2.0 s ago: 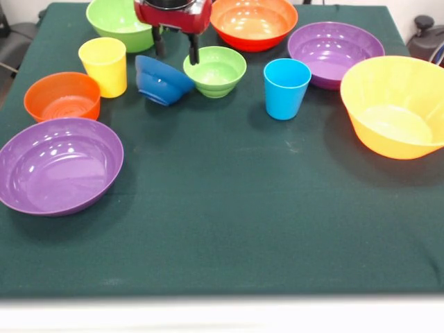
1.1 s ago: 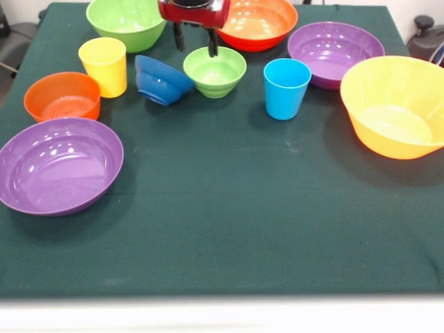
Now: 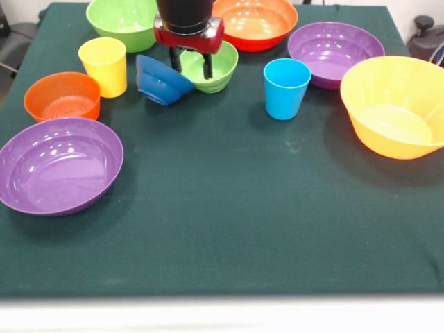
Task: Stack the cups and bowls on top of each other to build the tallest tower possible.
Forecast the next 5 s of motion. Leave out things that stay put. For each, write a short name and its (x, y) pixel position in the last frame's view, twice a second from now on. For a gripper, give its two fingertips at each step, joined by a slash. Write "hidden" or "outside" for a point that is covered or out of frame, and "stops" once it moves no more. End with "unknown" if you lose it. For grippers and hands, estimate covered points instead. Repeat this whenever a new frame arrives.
small dark blue bowl: (163, 80) (162, 83) (161, 87) (155, 87) (136, 89) stops
small green bowl: (209, 67) (210, 77) (210, 83) stops
yellow cup: (105, 67) (105, 67) (105, 67) (105, 66) (97, 62) stops
red robot gripper: (178, 73)/(208, 78) (166, 81)/(197, 88) (154, 90)/(186, 98) (146, 94)/(178, 101) (140, 92)/(172, 100) (150, 80)/(182, 86) (158, 63)/(192, 70) (181, 47)/(219, 53) (215, 44)/(255, 49) (265, 51)/(308, 53) (320, 50)/(362, 49)

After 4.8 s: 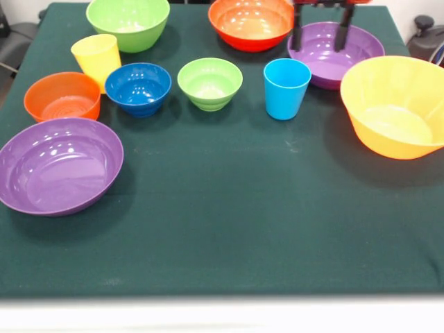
red robot gripper: (296, 51)/(339, 51) (355, 48)/(398, 46) (383, 60)/(423, 59) (403, 73)/(441, 72) (409, 79)/(443, 79) (410, 81)/(443, 82) (386, 97)/(422, 99) (370, 104)/(407, 107) (367, 102)/(405, 106) (354, 103)/(394, 107) (324, 107)/(364, 112)

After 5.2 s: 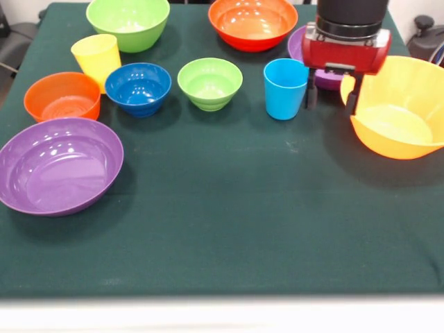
large yellow-orange bowl: (399, 107) (399, 107) (399, 107) (399, 107) (399, 107) (399, 107) (407, 108) (407, 108) (406, 108) (398, 109) (378, 119)
red robot gripper: (310, 109)/(350, 114) (311, 108)/(349, 112) (321, 99)/(357, 103) (324, 94)/(361, 96) (323, 95)/(359, 98) (336, 97)/(362, 99) (347, 100)/(358, 101) (348, 100)/(359, 101) (347, 97)/(358, 98) (339, 90)/(351, 91) (322, 92)/(335, 93)

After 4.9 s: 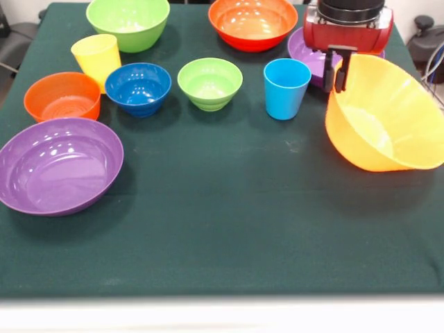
large yellow-orange bowl: (385, 114) (351, 135) (312, 150) (262, 155) (220, 160) (197, 154) (194, 143) (223, 139) (251, 154) (243, 164) (204, 160)
red robot gripper: (327, 92)/(339, 92) (302, 96)/(316, 97) (269, 99)/(284, 102) (214, 104)/(228, 106) (170, 107)/(184, 109) (145, 99)/(160, 101) (142, 86)/(158, 90) (180, 82)/(196, 85) (219, 92)/(235, 94) (214, 99)/(231, 102) (174, 95)/(192, 98)

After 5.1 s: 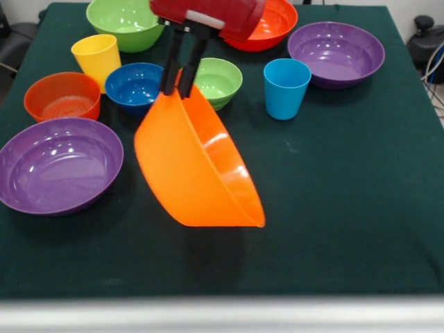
large yellow-orange bowl: (195, 159) (160, 144) (166, 138) (182, 156) (169, 165) (146, 166) (135, 162) (136, 159) (149, 158) (153, 156) (147, 152)
red robot gripper: (165, 94)/(182, 97) (134, 73)/(151, 78) (147, 70)/(163, 77) (166, 91)/(180, 98) (133, 111)/(147, 118) (106, 112)/(121, 119) (106, 103)/(120, 111) (123, 98)/(138, 107) (161, 98)/(175, 108) (171, 96)/(184, 106) (162, 87)/(174, 97)

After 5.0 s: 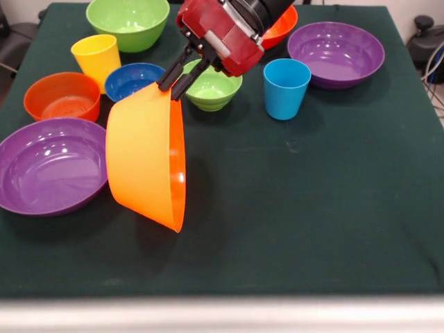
large yellow-orange bowl: (147, 153) (150, 145) (154, 141) (158, 139) (172, 140) (188, 138) (193, 138) (200, 141) (217, 152) (248, 207) (247, 209)
red robot gripper: (161, 89)/(173, 99) (169, 76)/(181, 87) (177, 70)/(189, 81) (186, 69)/(197, 79) (207, 73)/(219, 83) (228, 75)/(240, 86) (237, 77)/(248, 88) (250, 85)/(262, 96) (272, 102)/(292, 118) (277, 121)/(309, 143) (284, 134)/(314, 153)

